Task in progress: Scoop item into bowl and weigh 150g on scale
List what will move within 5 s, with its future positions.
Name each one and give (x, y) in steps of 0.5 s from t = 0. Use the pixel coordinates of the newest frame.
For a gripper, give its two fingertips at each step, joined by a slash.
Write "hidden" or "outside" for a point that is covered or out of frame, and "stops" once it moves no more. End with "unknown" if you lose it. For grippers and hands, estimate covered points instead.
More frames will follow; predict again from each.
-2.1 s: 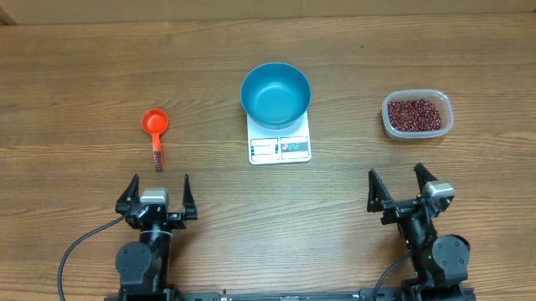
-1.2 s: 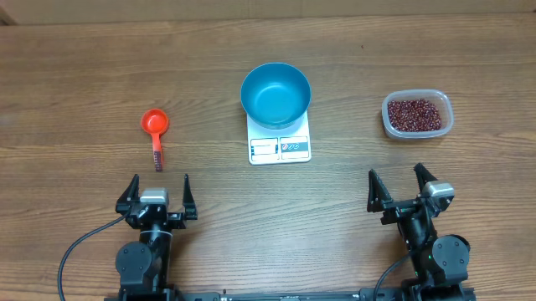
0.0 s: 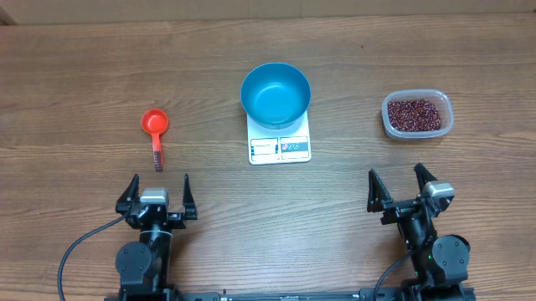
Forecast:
orange measuring scoop: (155, 132) (155, 132) (155, 132) (155, 132) (155, 132) (155, 132) (154, 132) (152, 132) (151, 131) (153, 115) (157, 89)
robot's left gripper: (140, 176)/(186, 176) (139, 176)/(185, 176) (145, 174)/(191, 176) (146, 145)/(193, 149) (164, 97)/(206, 100) (125, 124)/(157, 115) (133, 128)/(147, 124) (137, 119)/(143, 118) (142, 122)/(145, 121) (147, 119)/(147, 119) (151, 89)/(151, 88)

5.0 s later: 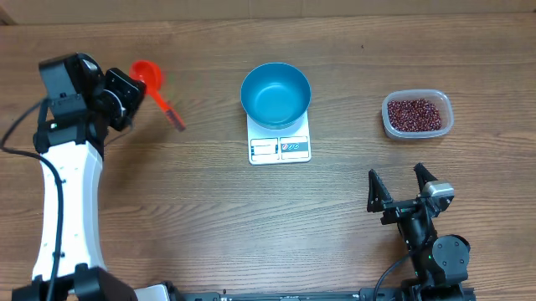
orange measuring scoop: (154, 89) (197, 98) (207, 97) (216, 96) (228, 99) (238, 102) (246, 105) (261, 106) (302, 98) (348, 94) (403, 97)
robot's left gripper: (147, 87)/(147, 87) (192, 100)/(192, 99) (195, 101)/(195, 100) (206, 104)/(206, 103) (219, 107)/(219, 107) (232, 111)/(232, 111) (237, 113)/(237, 113) (234, 134)/(240, 91) (214, 109)/(239, 79) (217, 97)/(239, 92) (271, 127)/(271, 127)
robot's right gripper: (373, 171)/(415, 165) (360, 178)/(397, 162) (349, 168)/(380, 151) (321, 110)/(342, 107) (278, 113)/(293, 114) (254, 118)/(266, 116) (261, 114)/(262, 114) (264, 114)/(264, 114) (298, 111)/(298, 111) (358, 101)/(358, 101) (407, 104)/(407, 104)

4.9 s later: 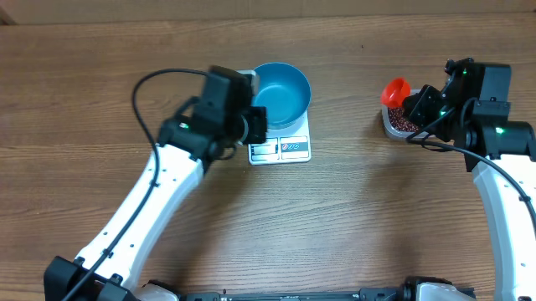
robot's left gripper: (264, 122)/(264, 122) (284, 137)/(284, 137) (284, 144)/(285, 144) (287, 146)/(287, 146) (285, 143)/(285, 143) (286, 144)/(286, 144) (286, 144)/(286, 144) (285, 145)/(285, 145) (288, 147)/(288, 147) (280, 123)/(280, 123) (254, 120)/(254, 120)

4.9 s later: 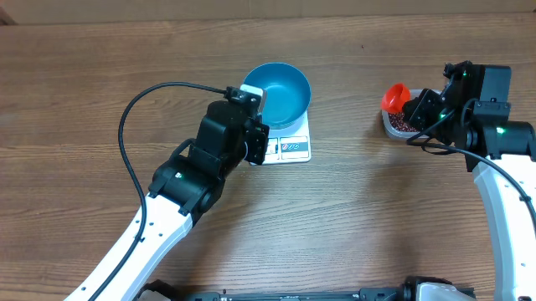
orange measuring scoop: (403, 102) (403, 101) (403, 101) (404, 101) (404, 102) (404, 103) (404, 103) (404, 103) (411, 99) (436, 90) (437, 100)
robot's left gripper: (259, 119)/(259, 120) (221, 107)/(225, 108) (225, 107)/(241, 117) (213, 123)/(248, 145) (207, 127)/(242, 154) stops
robot's right gripper: (406, 109)/(406, 109) (406, 108)/(406, 108) (407, 108)/(407, 108) (407, 108)/(407, 108) (407, 110)/(407, 110) (407, 110)/(407, 110) (407, 110)/(407, 110) (407, 110)/(407, 110) (411, 107)/(411, 107) (445, 92)/(445, 92) (441, 103)/(441, 103)

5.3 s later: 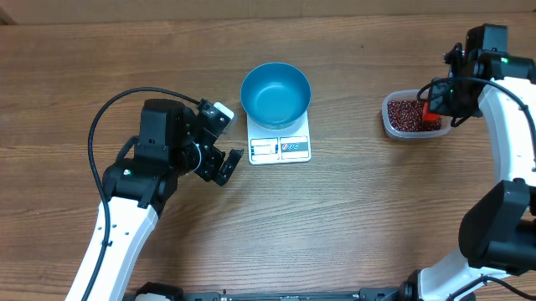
orange measuring scoop: (433, 108) (432, 112) (423, 115) (418, 116) (419, 118) (418, 117) (421, 116) (425, 115) (428, 110) (428, 100) (409, 92)
scoopful of red beans: (414, 116) (414, 116) (411, 116) (408, 115) (409, 114) (408, 113) (411, 112) (415, 110) (418, 105) (417, 94) (398, 86)
robot's right gripper: (439, 108)/(439, 108) (436, 117)/(436, 117) (419, 120)/(419, 120) (418, 120)/(418, 120) (429, 122)/(429, 122) (424, 119)/(424, 119) (437, 122)/(437, 122) (441, 120)/(441, 120) (443, 120)/(443, 120) (443, 114)/(443, 114) (442, 100)/(442, 100)

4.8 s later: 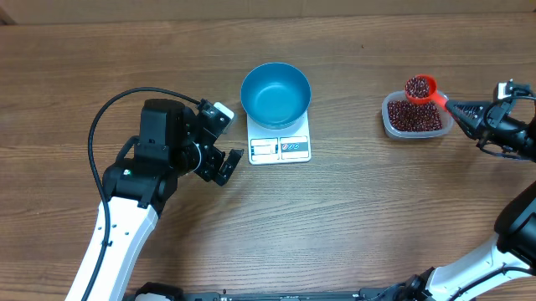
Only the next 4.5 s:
orange measuring scoop: (428, 94) (381, 89) (329, 88) (287, 92) (281, 89) (288, 88) (293, 92) (299, 85) (302, 79) (289, 84)
scoopful of red beans: (417, 88) (370, 83) (319, 84) (277, 92) (269, 89) (276, 90) (279, 97) (281, 95) (277, 101) (274, 104)
robot's right gripper: (445, 107)/(445, 107) (407, 95)/(407, 95) (351, 98)/(351, 98) (304, 94)/(304, 94) (292, 92)/(292, 92) (299, 93)/(299, 93) (302, 96)/(302, 96) (308, 88)/(308, 88) (308, 85)/(308, 85) (294, 95)/(294, 95)

